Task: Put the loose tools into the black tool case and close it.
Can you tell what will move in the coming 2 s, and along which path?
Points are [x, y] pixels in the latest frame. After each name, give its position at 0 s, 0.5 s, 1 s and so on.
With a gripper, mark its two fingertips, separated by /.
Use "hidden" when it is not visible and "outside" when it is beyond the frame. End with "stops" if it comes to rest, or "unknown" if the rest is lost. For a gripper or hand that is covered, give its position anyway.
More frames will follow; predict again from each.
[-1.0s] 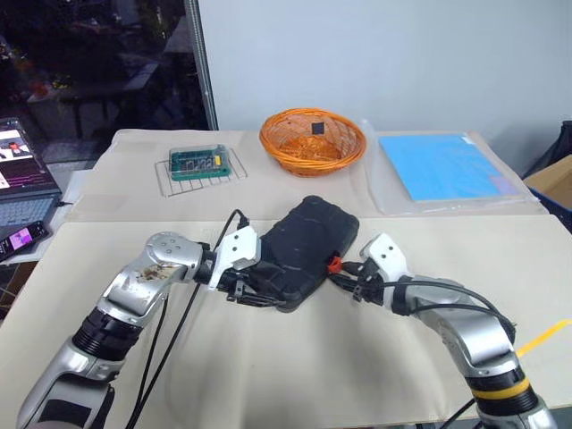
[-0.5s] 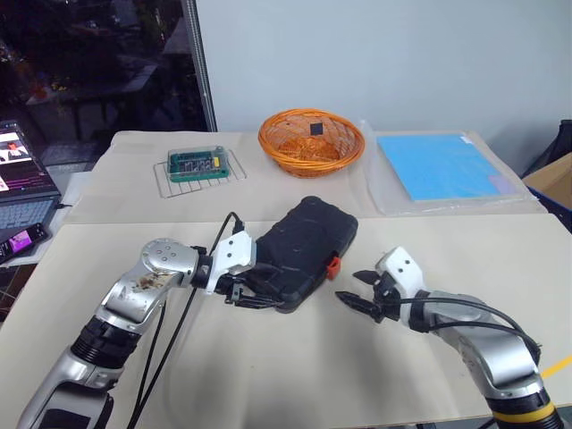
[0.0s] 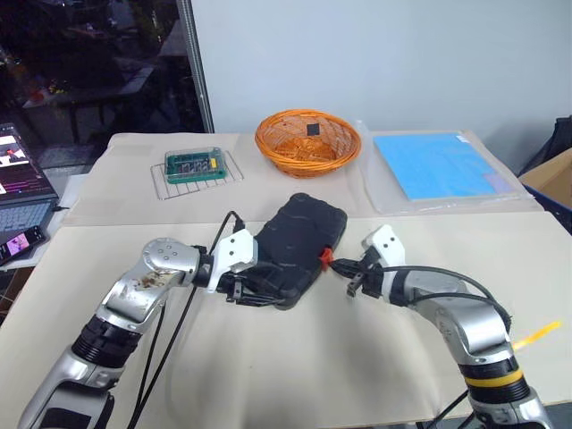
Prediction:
right gripper: [328, 265]/[331, 262] [327, 257]/[330, 254] stops

